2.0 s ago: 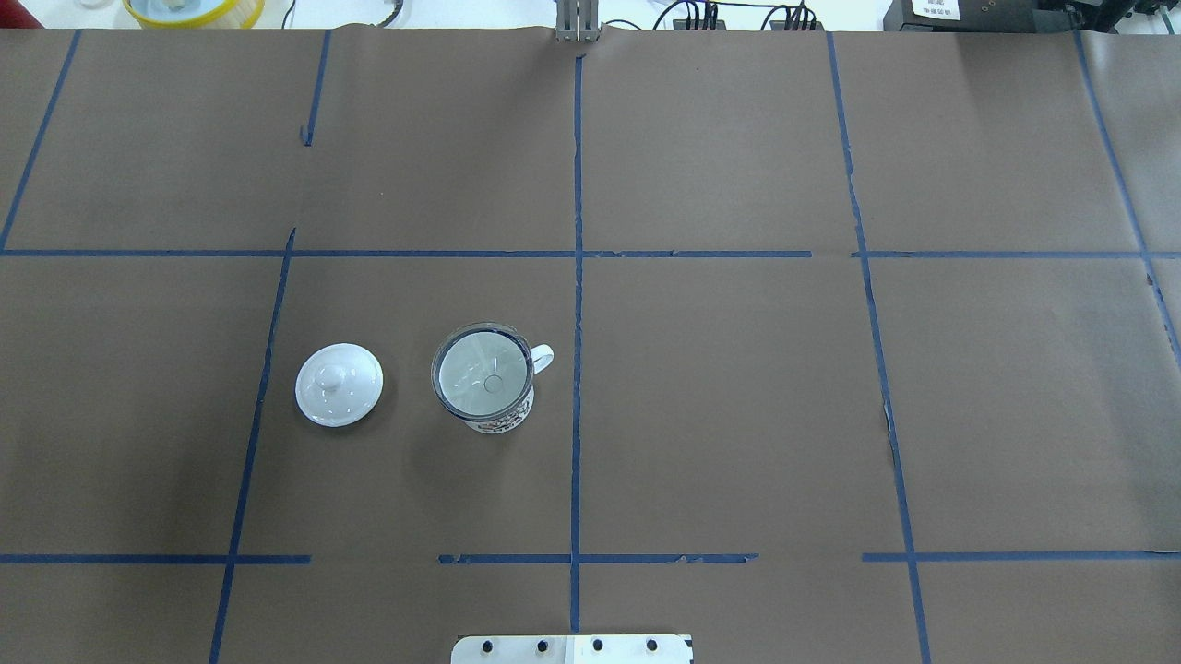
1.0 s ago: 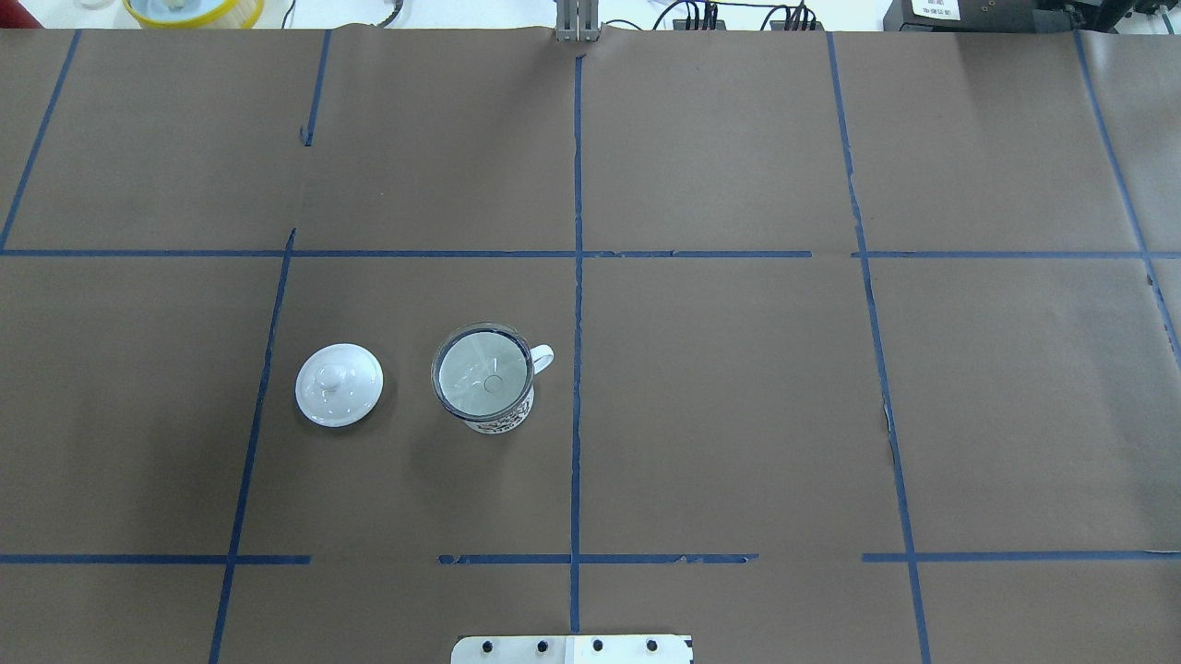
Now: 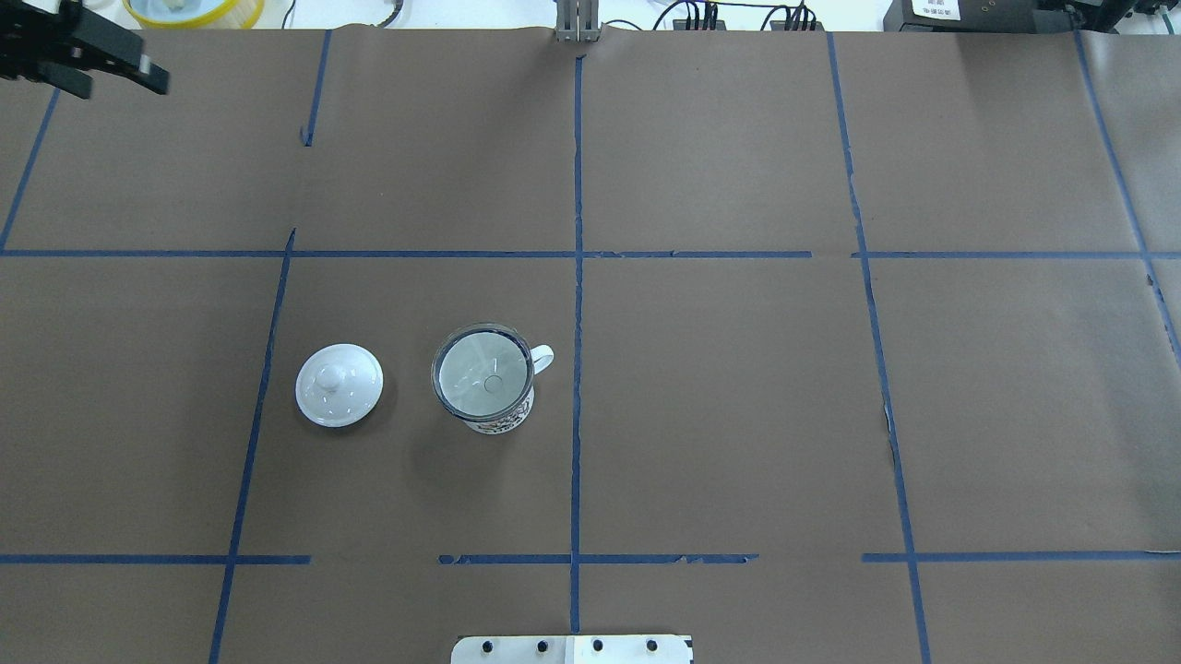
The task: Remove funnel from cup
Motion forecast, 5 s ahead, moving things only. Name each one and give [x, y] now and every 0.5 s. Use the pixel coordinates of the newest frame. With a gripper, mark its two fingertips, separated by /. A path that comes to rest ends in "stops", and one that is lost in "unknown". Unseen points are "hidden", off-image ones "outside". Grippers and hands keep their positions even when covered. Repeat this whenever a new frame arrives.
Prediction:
clear glass funnel: [484, 373] [484, 373] [484, 373] [484, 373] [484, 373] [484, 373] [475, 356] [457, 324] [437, 282] [408, 203] [378, 123]
robot's left gripper: [86, 87]/[158, 85] [333, 209]/[412, 187] [464, 307]/[540, 280] [490, 346]/[554, 325] [504, 352]/[544, 340] [515, 360]/[539, 353] [529, 356]/[532, 355] [514, 315]/[517, 314] [461, 163]/[463, 161] [415, 48]/[416, 45] [377, 65]/[377, 62]

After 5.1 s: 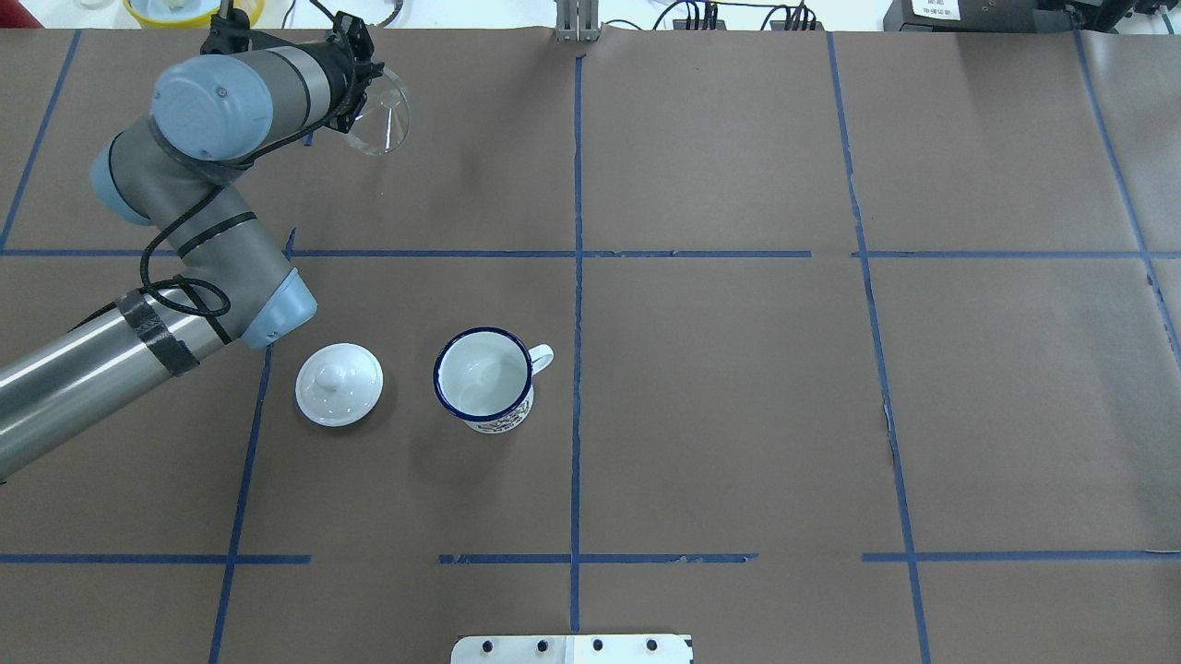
clear glass funnel: [375, 112] [369, 120] [367, 128] [371, 139] stops
robot's left gripper: [373, 71]/[373, 68] [363, 86]/[363, 83] [366, 95]/[366, 93] [368, 121]/[374, 89] [354, 137]/[380, 78] [279, 192]/[338, 166] [258, 307]/[327, 305] [304, 370]/[375, 369] [300, 375]/[371, 376] [297, 378]/[364, 379] [309, 379]/[355, 381]

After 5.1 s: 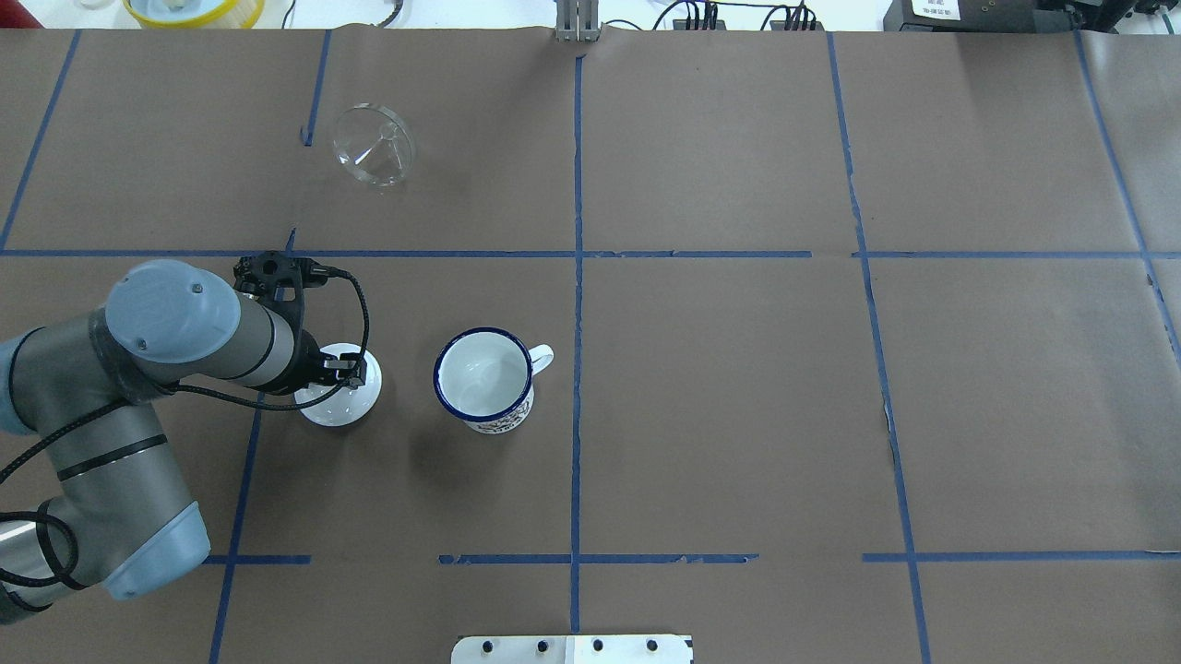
white lid with knob: [340, 384] [330, 384] [330, 384] [331, 383] [338, 370] [369, 340] [432, 338] [480, 364] [482, 372] stops
robot's left gripper: [309, 379]/[353, 380] [303, 376]/[344, 377] [301, 370]/[343, 370] [305, 369]/[340, 369] [311, 359]/[338, 359] [344, 319]/[374, 317] [429, 319]/[460, 312] [461, 350]/[491, 343] [461, 361]/[491, 354] stops

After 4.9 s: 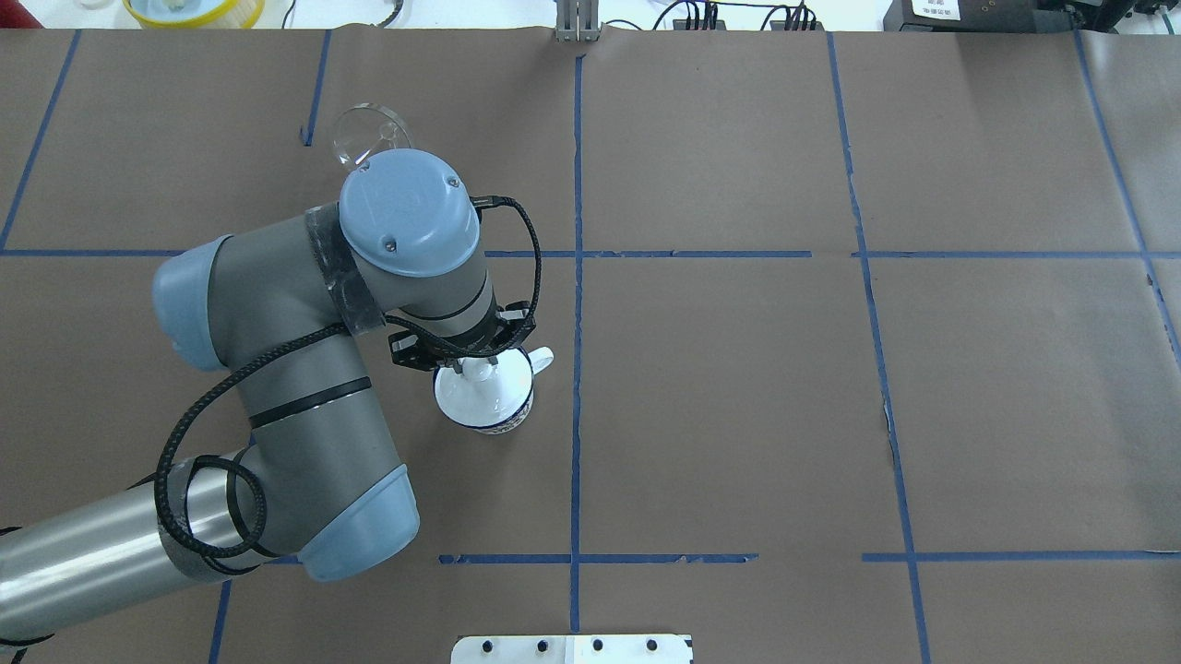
robot's left gripper: [460, 364]/[489, 357] [460, 362]/[490, 355] [454, 348]/[483, 340] [454, 341]/[483, 334] [455, 341]/[487, 333] [423, 340]/[499, 322] [321, 259]/[406, 256] [19, 160]/[102, 180] outside outside outside

